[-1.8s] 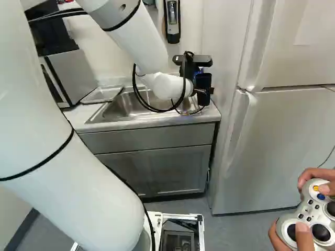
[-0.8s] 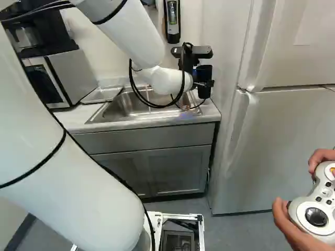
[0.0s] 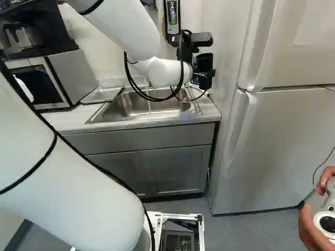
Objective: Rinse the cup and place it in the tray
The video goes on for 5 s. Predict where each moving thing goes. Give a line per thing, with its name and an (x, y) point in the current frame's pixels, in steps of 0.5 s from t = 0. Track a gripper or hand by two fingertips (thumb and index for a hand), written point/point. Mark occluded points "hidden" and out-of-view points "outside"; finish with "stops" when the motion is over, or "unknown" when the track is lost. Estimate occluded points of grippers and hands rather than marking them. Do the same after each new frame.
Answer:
black cup: (205, 71) (196, 72) (187, 72) (180, 74) (175, 79) (170, 83) (163, 88) (157, 94) (150, 95) (145, 96) (145, 96)
black gripper: (199, 70)/(214, 73) (191, 70)/(205, 73) (182, 71)/(196, 74) (174, 73)/(188, 75) (169, 77)/(183, 79) (164, 81)/(177, 83) (157, 86)/(170, 87) (151, 91)/(163, 92) (144, 92)/(157, 94) (139, 93)/(151, 94) (139, 93)/(151, 94)
hand on the left: (307, 205)/(303, 210) (312, 207)/(310, 213) (317, 209)/(317, 215) (320, 209)/(321, 216) (320, 208)/(322, 215) (320, 207)/(322, 214) (325, 214)/(317, 213) (330, 221)/(313, 212) (333, 221)/(315, 211) (333, 219)/(317, 212) outside
hand on the right: (334, 180)/(321, 190) (334, 180)/(322, 189) (334, 180)/(322, 187) (334, 180)/(323, 186) (334, 180)/(323, 186) (334, 179)/(323, 186) (334, 181)/(323, 187) (334, 182)/(323, 188) (334, 182)/(324, 188) (334, 183)/(326, 189) (334, 188)/(328, 196)

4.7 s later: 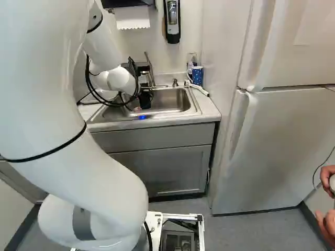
hand on the right: (334, 182)/(327, 188) (334, 192)/(329, 202) (334, 202)/(332, 215) outside outside outside outside outside outside outside outside

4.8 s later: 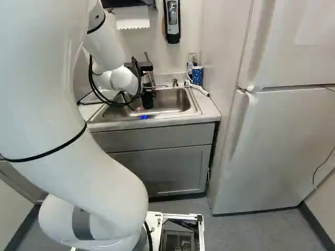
black cup: (147, 96) (146, 96) (139, 97) (132, 94) (126, 89) (122, 83) (119, 77) (116, 72) stops
black gripper: (141, 93)/(153, 94) (140, 93)/(153, 94) (134, 94)/(147, 96) (126, 92)/(140, 93) (120, 86)/(133, 87) (116, 80)/(130, 81) (113, 74)/(127, 74) (110, 69)/(123, 69) (109, 68)/(123, 70) (110, 67)/(123, 72) (111, 66)/(123, 75)

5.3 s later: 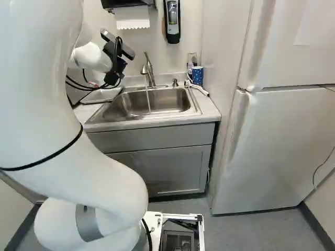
black gripper: (111, 66)/(122, 76) (113, 65)/(120, 78) (114, 63)/(118, 78) (116, 62)/(115, 78) (117, 62)/(113, 78) (117, 62)/(112, 77) (117, 62)/(112, 77) (117, 62)/(112, 77) (117, 62)/(112, 77) (116, 62)/(115, 78) (114, 63)/(118, 78)

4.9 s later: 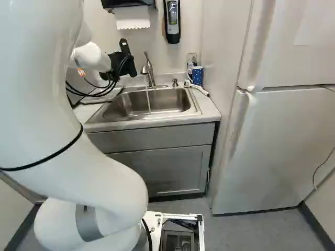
black cup: (116, 70) (116, 71) (116, 71) (116, 72) (116, 72) (115, 71) (113, 70) (110, 69) (107, 70) (105, 75) (104, 80)
black gripper: (115, 63)/(117, 78) (113, 64)/(119, 78) (112, 65)/(121, 77) (111, 66)/(123, 75) (110, 67)/(123, 72) (109, 68)/(123, 70) (107, 68)/(121, 68) (104, 67)/(117, 67) (101, 68)/(114, 67) (100, 73)/(113, 72) (98, 78)/(112, 77)

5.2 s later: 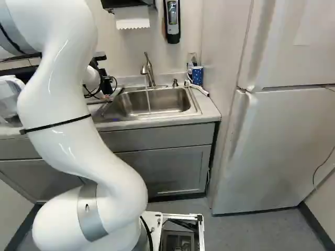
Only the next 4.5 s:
black gripper: (98, 80)/(111, 79) (98, 83)/(114, 82) (95, 82)/(117, 81) (94, 80)/(116, 79) (92, 75)/(115, 73) (91, 70)/(113, 68) (91, 63)/(113, 62) (95, 58)/(117, 58) (102, 56)/(124, 56) (109, 54)/(132, 54)

